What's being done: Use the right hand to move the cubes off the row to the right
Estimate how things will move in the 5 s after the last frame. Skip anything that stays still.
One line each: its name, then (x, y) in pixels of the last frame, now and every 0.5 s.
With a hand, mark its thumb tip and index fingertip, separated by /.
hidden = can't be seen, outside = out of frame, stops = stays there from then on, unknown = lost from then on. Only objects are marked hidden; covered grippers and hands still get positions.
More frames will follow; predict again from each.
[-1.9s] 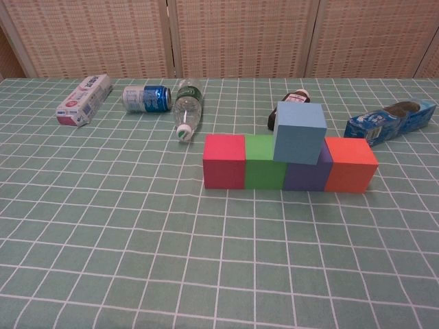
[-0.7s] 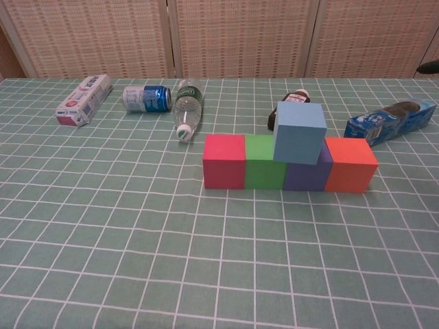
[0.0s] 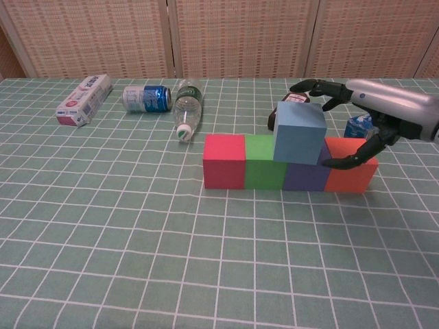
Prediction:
light blue cube: (299, 133) (300, 134) (322, 121) (438, 206) hidden hidden hidden hidden hidden hidden hidden
orange cube: (349, 164) (349, 164) (349, 164) (396, 178) (399, 170) (399, 170) (399, 170) (399, 170) (399, 170) (412, 175) (438, 143)
right robot hand: (322, 163)/(291, 89) (304, 147)/(282, 101) (320, 127)/(313, 98) (438, 216)/(436, 186) outside outside outside (429, 191)/(392, 116) (402, 191)/(370, 138) (412, 187)/(393, 152) outside

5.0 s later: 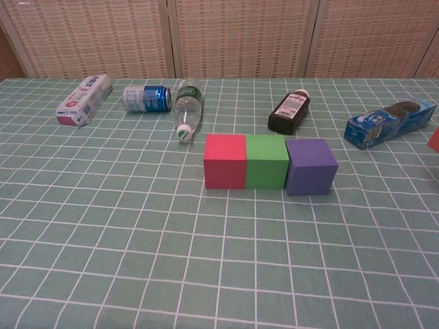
orange cube: (438, 143) (438, 143) (431, 158) stops
purple cube: (311, 167) (311, 167) (311, 167) (311, 167) (311, 167) (326, 164) (361, 169) (392, 207) (392, 219) stops
right robot hand: outside outside (404, 175)/(372, 123) (358, 185)/(328, 130) (336, 185)/(310, 138) (349, 178)/(328, 137) (387, 180)/(364, 141) (427, 215)/(381, 167) (381, 188)/(344, 119) (313, 173)/(289, 111) (284, 174)/(264, 129)

